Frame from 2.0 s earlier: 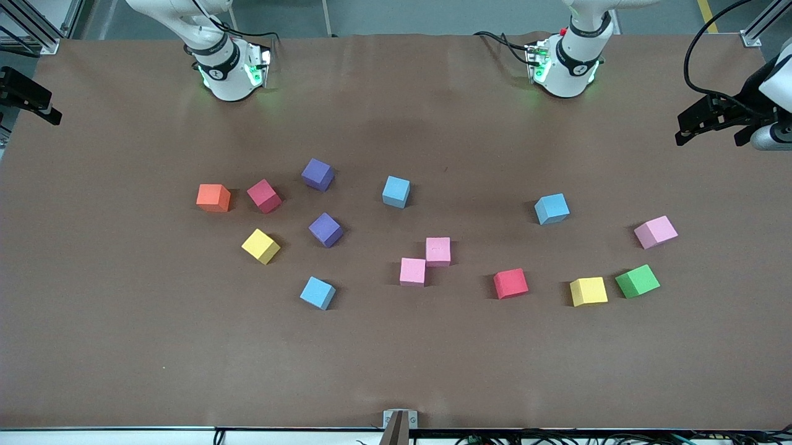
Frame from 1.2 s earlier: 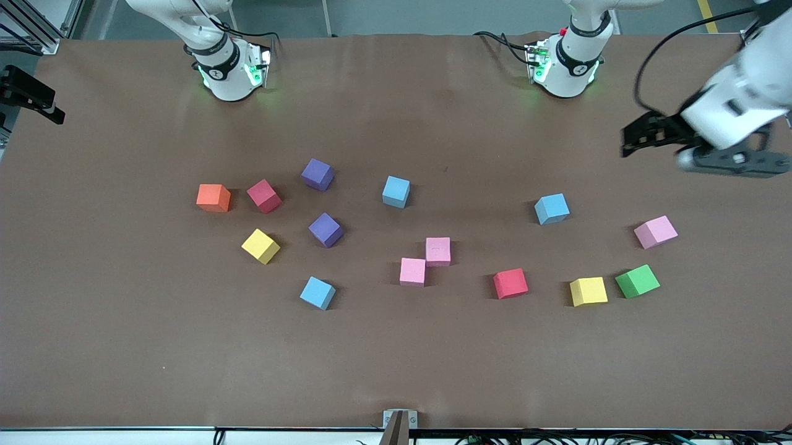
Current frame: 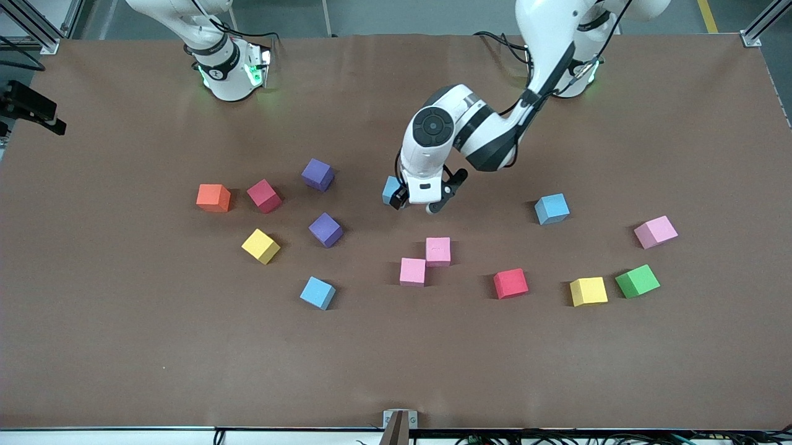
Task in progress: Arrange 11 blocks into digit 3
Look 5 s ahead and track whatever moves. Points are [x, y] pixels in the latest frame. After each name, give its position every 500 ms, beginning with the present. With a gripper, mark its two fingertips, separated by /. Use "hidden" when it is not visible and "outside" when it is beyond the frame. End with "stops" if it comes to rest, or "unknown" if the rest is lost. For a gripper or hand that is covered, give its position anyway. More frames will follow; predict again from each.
light blue cube: [396, 192] [396, 192] [396, 192] hidden [408, 155] [401, 153] stops
robot's left gripper: [400, 203]/[421, 178] [401, 204]/[412, 177] [397, 202]/[407, 175] [396, 194]/[407, 179] [396, 164]/[416, 156] [390, 154]/[410, 154] [391, 152]/[410, 154] [391, 156]/[410, 157] [388, 160]/[418, 161] [382, 162]/[416, 160] [439, 231]/[475, 228]
robot's right gripper: [8, 132]/[63, 130] [19, 172]/[70, 172] [47, 190]/[94, 191] [122, 212]/[162, 221] [187, 210]/[221, 224] [250, 183]/[279, 199] [288, 171]/[316, 185] [299, 175]/[325, 186] [305, 174]/[331, 184] [308, 174]/[325, 181] [311, 173]/[323, 185]

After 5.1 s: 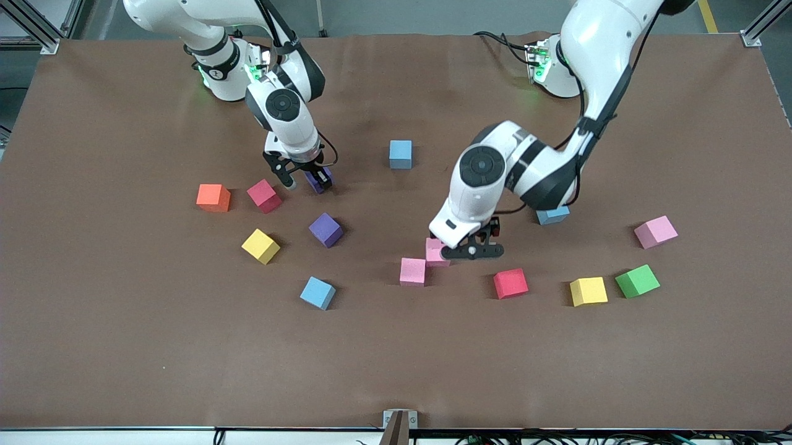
purple cube: [318, 177] [338, 165] [360, 157] [373, 161] [374, 158] stops
pink cube: [438, 251] [438, 251] hidden hidden hidden [459, 253] [485, 227] [465, 197] [444, 174] [435, 163] [431, 159]
robot's left gripper: [443, 239]/[479, 237] [428, 249]/[462, 251] [422, 248]/[456, 249] [424, 249]/[454, 248] [432, 253]/[455, 251] [456, 256]/[472, 253] [482, 227]/[496, 217] [456, 188]/[464, 174] [442, 176]/[444, 162] [435, 167]/[433, 153] [432, 164]/[429, 149]
robot's right gripper: [313, 173]/[324, 186] [336, 159]/[341, 174] [359, 152]/[362, 168] [371, 158]/[374, 173] [370, 152]/[373, 168] [373, 150]/[376, 166] [375, 150]/[378, 166] [376, 150]/[379, 167] [376, 150]/[379, 167] [376, 151]/[379, 167] [376, 148]/[380, 174]

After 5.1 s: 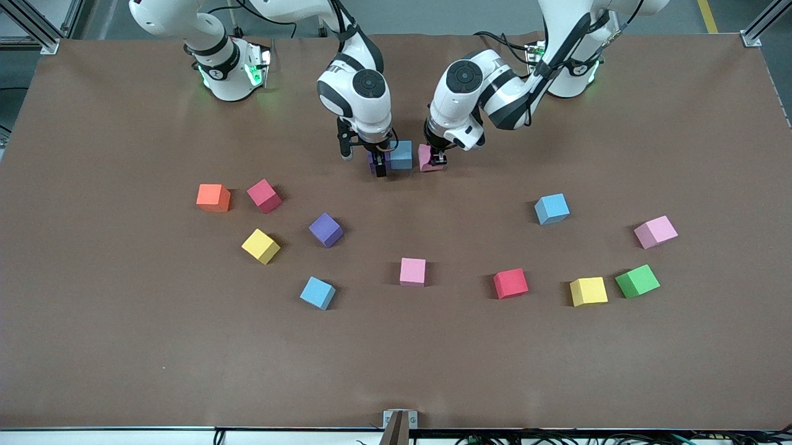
robot's left gripper: [431, 162]/[429, 148] [430, 162]/[428, 148] [429, 163]/[427, 149] [426, 165]/[424, 151] [421, 161]/[420, 147] [421, 162]/[420, 146] [420, 168]/[417, 140] [411, 160]/[411, 132] [409, 162]/[408, 133] [417, 177]/[419, 147] [428, 199]/[433, 170]
robot's right gripper: [376, 148]/[380, 174] [375, 143]/[380, 170] [370, 131]/[377, 158] [342, 158]/[353, 187] [304, 206]/[326, 230] [307, 219]/[330, 240] [309, 223]/[332, 243] [311, 224]/[332, 242] [315, 226]/[332, 240] [319, 227]/[334, 239] [354, 206]/[373, 207]

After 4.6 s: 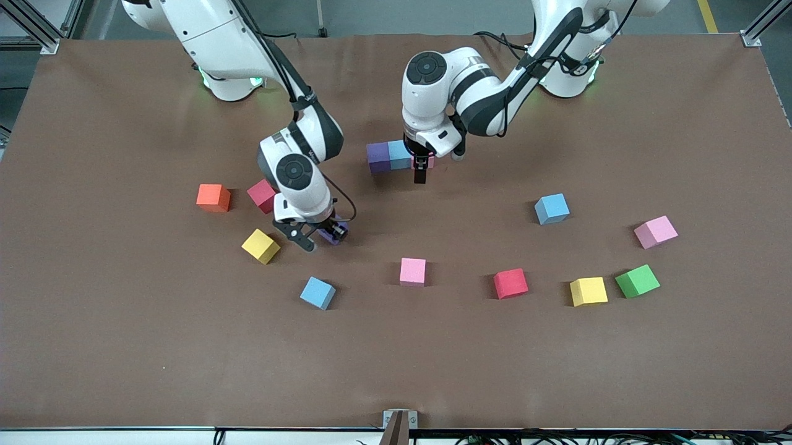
purple cube: [332, 227] hidden hidden hidden hidden hidden hidden hidden hidden hidden [380, 177]
robot's left gripper: [419, 182]/[421, 152] [431, 204]/[438, 175] [453, 235]/[463, 205] [460, 248]/[479, 221] [458, 262]/[490, 246] [459, 278]/[495, 267] [464, 285]/[500, 278] [504, 294]/[540, 284] [509, 295]/[544, 285] [502, 290]/[534, 281] [506, 291]/[537, 282]
robot's right gripper: [323, 225]/[338, 236] [358, 203]/[377, 203] [362, 202]/[380, 197] [366, 193]/[386, 192] [367, 188]/[386, 188] [370, 185]/[389, 185] [370, 184]/[389, 184] [371, 183]/[390, 183] [371, 182]/[389, 181] [370, 181]/[389, 181] [364, 180]/[394, 180]

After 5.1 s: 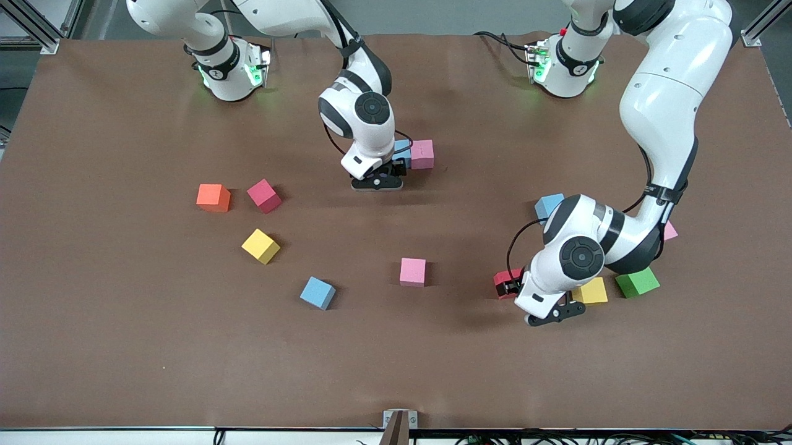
light blue cube: [318, 293] [318, 293] [318, 293] [318, 293] [318, 293] [319, 292] hidden hidden [379, 205] stops
robot's right gripper: [363, 180]/[394, 179] [354, 188]/[389, 189] [307, 228]/[341, 237] [311, 267]/[343, 279] [298, 288]/[328, 300] [309, 290]/[327, 297] [352, 262]/[372, 261] [365, 220]/[384, 216] [366, 210]/[384, 206] [371, 204]/[389, 200] [368, 203]/[386, 200]

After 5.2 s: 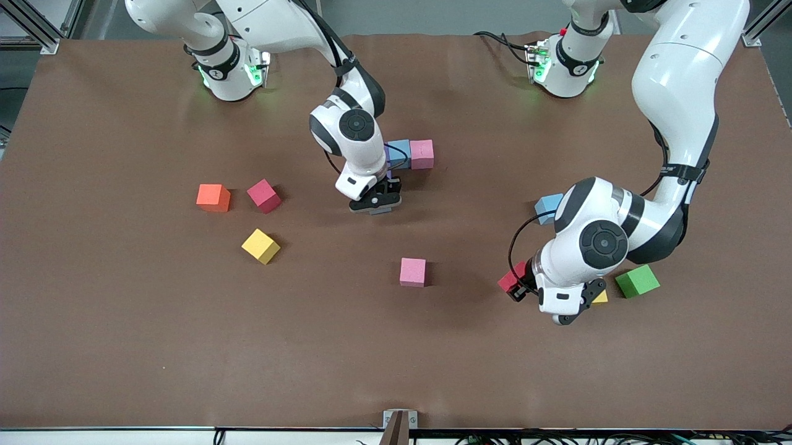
red cube: [515, 278] [516, 278] [516, 278] [516, 278] [516, 278] [515, 277] [495, 258] [459, 230] [432, 207] [419, 197] [411, 192]
robot's left gripper: [514, 291]/[530, 276] [515, 291]/[532, 276] [515, 291]/[532, 276] [515, 291]/[532, 276] [516, 291]/[532, 276] [515, 290]/[531, 275] [501, 270]/[510, 250] [457, 240]/[458, 220] [435, 215]/[432, 197] [420, 203]/[419, 186] [414, 198]/[413, 180]
robot's right gripper: [369, 203]/[387, 200] [371, 203]/[389, 199] [373, 201]/[391, 198] [373, 200]/[390, 198] [369, 200]/[393, 197] [368, 202]/[399, 198] [343, 214]/[378, 214] [259, 254]/[291, 267] [237, 246]/[263, 262] [238, 239]/[264, 255] [244, 242]/[266, 255]

